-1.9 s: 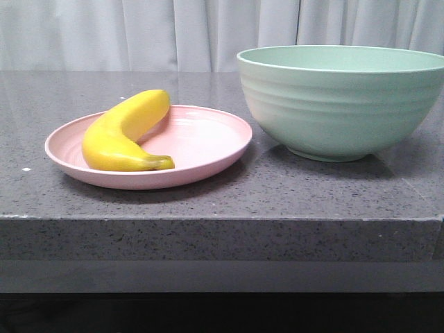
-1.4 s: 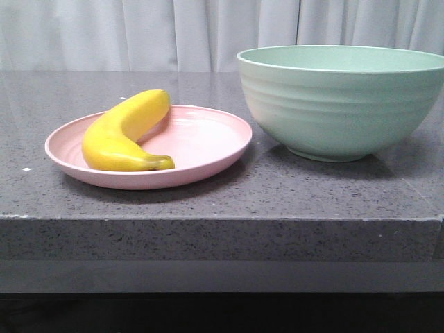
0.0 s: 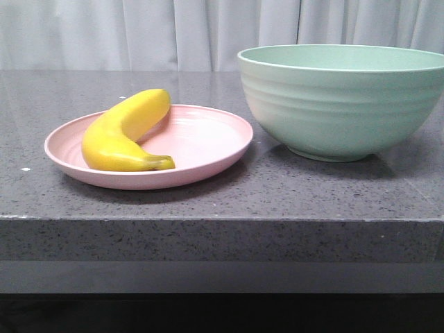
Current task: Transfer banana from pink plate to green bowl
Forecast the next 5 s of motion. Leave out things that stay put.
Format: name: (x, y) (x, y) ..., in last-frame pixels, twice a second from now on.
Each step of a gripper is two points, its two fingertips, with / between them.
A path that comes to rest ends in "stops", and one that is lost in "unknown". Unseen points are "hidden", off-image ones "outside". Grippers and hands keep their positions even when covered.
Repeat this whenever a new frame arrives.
yellow banana: (123, 133) (123, 133) (123, 133) (123, 133) (123, 133) (123, 133) (128, 117) (138, 38) hidden hidden hidden
pink plate: (148, 146) (148, 146) (148, 146) (148, 146) (148, 146) (149, 146) (155, 151) (157, 154) stops
robot's left gripper: outside outside outside outside/(10, 79) (112, 134)/(164, 134) (120, 171)/(171, 173) (133, 188)/(160, 189) (159, 116)/(182, 115) (219, 8)/outside (223, 7)/outside (220, 2)/outside

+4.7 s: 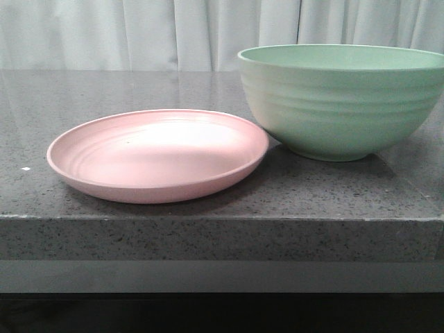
yellow banana: hidden hidden (321, 56) (324, 73) (319, 79) stops
robot's left gripper: (222, 6)/outside (211, 4)/outside (204, 5)/outside (205, 4)/outside outside outside outside outside outside outside outside
robot's right gripper: outside outside outside/(385, 2) (352, 37)/(378, 44) outside outside outside outside stops

